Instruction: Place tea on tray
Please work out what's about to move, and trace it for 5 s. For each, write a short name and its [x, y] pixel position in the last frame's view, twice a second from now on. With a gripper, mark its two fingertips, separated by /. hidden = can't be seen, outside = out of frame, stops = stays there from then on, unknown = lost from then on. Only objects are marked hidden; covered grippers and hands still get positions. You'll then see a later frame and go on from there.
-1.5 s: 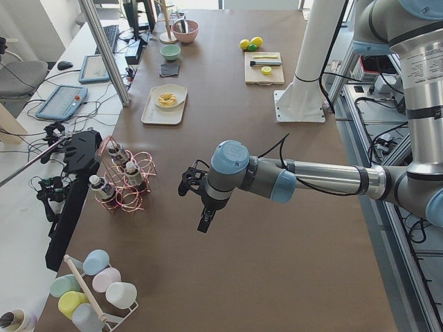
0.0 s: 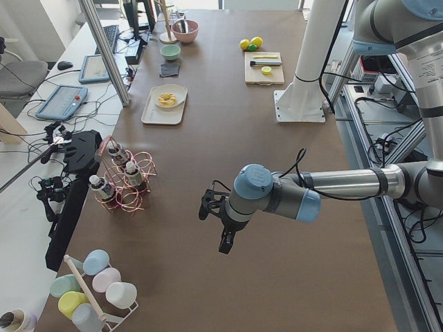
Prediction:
robot's left gripper: [221, 248]/[227, 223] [219, 246]/[225, 222] [217, 246]/[224, 221] [218, 247]/[224, 222] [217, 246]/[224, 222] [194, 230]/[204, 207] [148, 197]/[161, 178] [136, 177]/[148, 161] [130, 167]/[141, 152] [123, 167]/[134, 154] [123, 170]/[134, 157]

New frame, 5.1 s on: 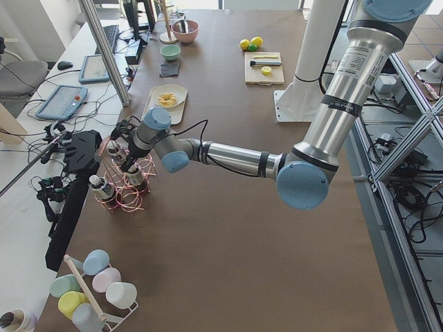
tea bottle with white cap: [136, 177] [135, 177] [134, 174] [130, 151] [150, 126] [170, 104] [188, 98] [206, 93] [217, 91] [218, 95] [219, 96]
robot's left gripper: [124, 171]/[133, 158] [127, 171]/[132, 164] [124, 166]/[128, 160] [117, 138]/[121, 132] [136, 109]/[139, 103] [162, 85]/[165, 80] [194, 65]/[197, 61] [210, 73]/[212, 70] [213, 77]/[216, 73] [213, 81]/[216, 78] [212, 83]/[218, 74]

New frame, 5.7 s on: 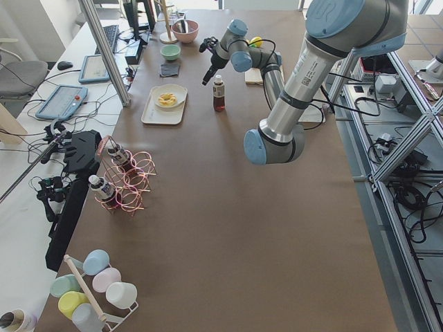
tea bottle with white cap: [219, 96] [219, 96] [219, 96] [219, 96] [219, 96] [218, 96] [210, 96] [203, 96] [190, 96] [170, 98] [161, 100]
robot's left gripper: [195, 94]/[204, 85] [180, 131]/[193, 120] [173, 155]/[188, 142] [174, 159]/[188, 146] [176, 163]/[191, 150] [176, 164]/[190, 151] [176, 165]/[190, 152] [176, 174]/[191, 160] [183, 200]/[196, 184] [190, 219]/[201, 200] [191, 223]/[202, 202]
robot's right gripper: [208, 5]/[206, 0] [203, 25]/[202, 21] [207, 56]/[208, 50] [210, 73]/[211, 64] [216, 81]/[216, 73] [216, 83]/[216, 77] [214, 82]/[214, 79] [196, 82]/[197, 78] [172, 83]/[173, 79] [158, 86]/[159, 82] [155, 87]/[157, 83]

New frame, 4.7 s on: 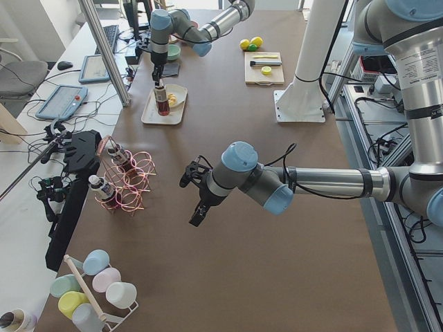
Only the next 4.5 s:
robot's left gripper: [191, 222]/[202, 202] [192, 224]/[203, 203] [196, 226]/[206, 205] [197, 228]/[206, 206] [190, 231]/[198, 208] [178, 238]/[187, 214] [172, 241]/[182, 216] [178, 239]/[187, 213] [182, 244]/[192, 218] [192, 250]/[201, 224]
robot's right gripper: [156, 86]/[158, 82] [155, 88]/[157, 84] [155, 90]/[158, 82] [148, 76]/[151, 66] [149, 51]/[149, 43] [160, 32]/[159, 25] [186, 19]/[184, 13] [204, 6]/[202, 0] outside outside

